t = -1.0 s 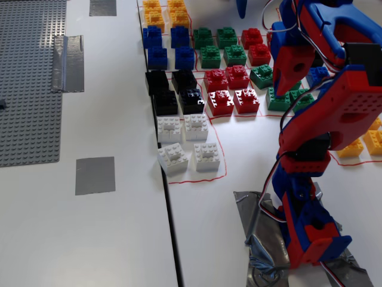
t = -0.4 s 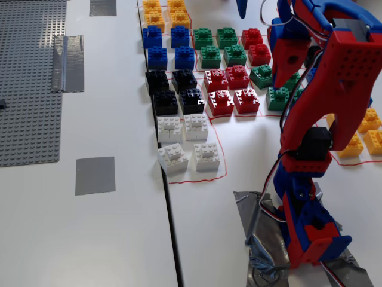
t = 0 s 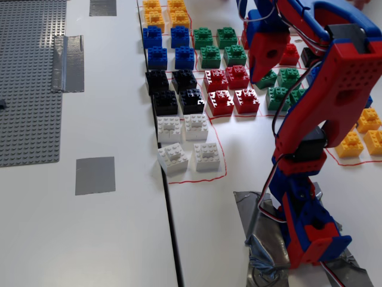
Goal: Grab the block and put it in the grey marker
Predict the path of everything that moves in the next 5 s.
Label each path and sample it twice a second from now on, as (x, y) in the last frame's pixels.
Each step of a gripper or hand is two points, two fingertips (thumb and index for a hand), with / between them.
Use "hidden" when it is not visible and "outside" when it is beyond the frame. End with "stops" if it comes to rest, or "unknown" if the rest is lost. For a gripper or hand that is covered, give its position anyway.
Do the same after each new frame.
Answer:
black block: (192, 102) (192, 102) (192, 102) (192, 102) (192, 102) (192, 102) (194, 102) (196, 99) (193, 86) (170, 85) (126, 114)
red and blue gripper: (251, 78)/(253, 84) (222, 88)/(226, 96) (209, 91)/(218, 105) (197, 88)/(209, 106) (193, 89)/(205, 108) (188, 94)/(199, 112) (187, 97)/(198, 113) (190, 95)/(199, 110) (187, 80)/(199, 96) (159, 77)/(180, 95) (112, 110)/(140, 123)
human hand: (349, 1)/(359, 8) outside (314, 6)/(327, 17) outside (357, 6)/(365, 9) (299, 8)/(308, 16) (293, 10)/(305, 18) outside outside outside outside

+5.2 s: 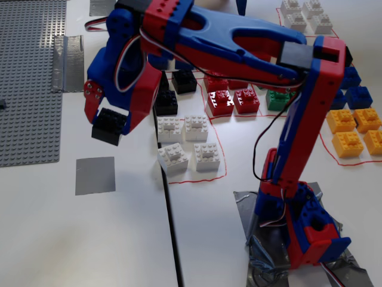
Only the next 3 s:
black block: (109, 126) (104, 166) (101, 174) (98, 180) stops
red and blue gripper: (93, 123)/(125, 134) (87, 168)/(121, 169) (83, 175)/(118, 175) (73, 178)/(115, 177) (77, 172)/(107, 172) (102, 132)/(116, 134) (119, 102)/(125, 106)

